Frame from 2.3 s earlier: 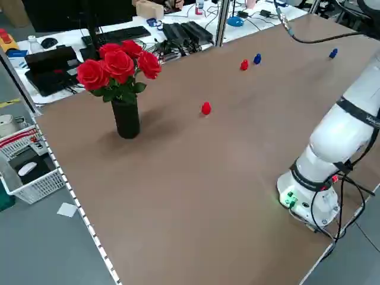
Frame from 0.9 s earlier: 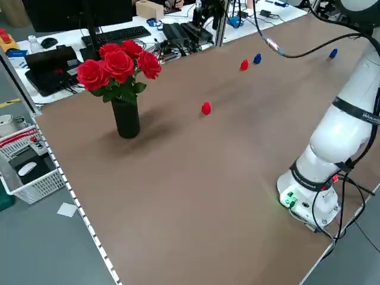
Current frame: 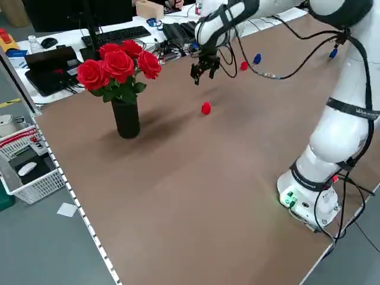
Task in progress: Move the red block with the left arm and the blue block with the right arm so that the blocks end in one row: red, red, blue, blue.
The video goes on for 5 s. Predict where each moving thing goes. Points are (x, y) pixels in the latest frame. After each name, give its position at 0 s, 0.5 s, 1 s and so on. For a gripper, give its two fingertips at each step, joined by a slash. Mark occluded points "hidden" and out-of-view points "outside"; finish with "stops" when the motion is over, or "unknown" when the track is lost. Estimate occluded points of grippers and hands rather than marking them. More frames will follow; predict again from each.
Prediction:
red block: (206, 108) (206, 108) (206, 108) (206, 108) (205, 106) (204, 103) (204, 101) (207, 93) (211, 85) (215, 81) (219, 77)
blue block: (333, 53) (333, 53) (333, 53) (333, 53) (332, 53) (330, 53) (328, 53) (322, 53) (315, 53) (308, 53) (301, 53)
left gripper: (197, 84)/(211, 78) (199, 97)/(212, 91) (200, 105)/(213, 99) (202, 107)/(213, 102) (202, 105)/(211, 100) (201, 102)/(209, 98) (201, 99)/(207, 96) (205, 91)/(211, 88) (208, 84)/(214, 81) (213, 79)/(219, 77) (217, 75)/(223, 72)
right gripper: (334, 48)/(341, 45) (332, 49)/(340, 50) (332, 50)/(339, 53) (332, 50)/(338, 52) (331, 50)/(336, 51) (329, 49)/(334, 51) (328, 49)/(332, 51) (321, 49)/(326, 51) (315, 49)/(319, 51) (308, 49)/(312, 51) (300, 50)/(305, 51)

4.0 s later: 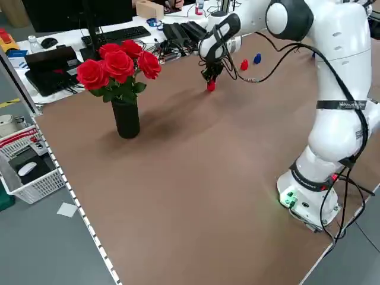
red block: (211, 85) (215, 81) (219, 77) (224, 73) (223, 71) (224, 70) (226, 70) stops
blue block: (315, 53) (308, 53) (301, 53) (294, 53) (289, 54) (284, 54) (280, 54) (275, 55) stops
left gripper: (208, 84)/(214, 81) (213, 79)/(219, 77) (217, 75)/(223, 72) (221, 71)/(227, 68) (221, 69)/(227, 67) (222, 68)/(228, 66) (224, 68)/(229, 66) (225, 69)/(231, 66) (222, 57)/(230, 54) (218, 43)/(230, 38) (214, 31)/(229, 25)
right gripper: (315, 49)/(319, 51) (308, 49)/(312, 51) (300, 50)/(305, 51) (293, 50)/(298, 52) (288, 50)/(293, 52) (283, 50)/(288, 52) (278, 50)/(283, 52) (274, 50)/(278, 52) stops

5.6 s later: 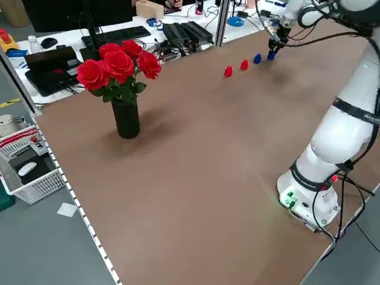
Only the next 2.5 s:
right gripper: (270, 51)/(275, 53) (275, 37)/(283, 41) (281, 23)/(290, 28) outside outside outside

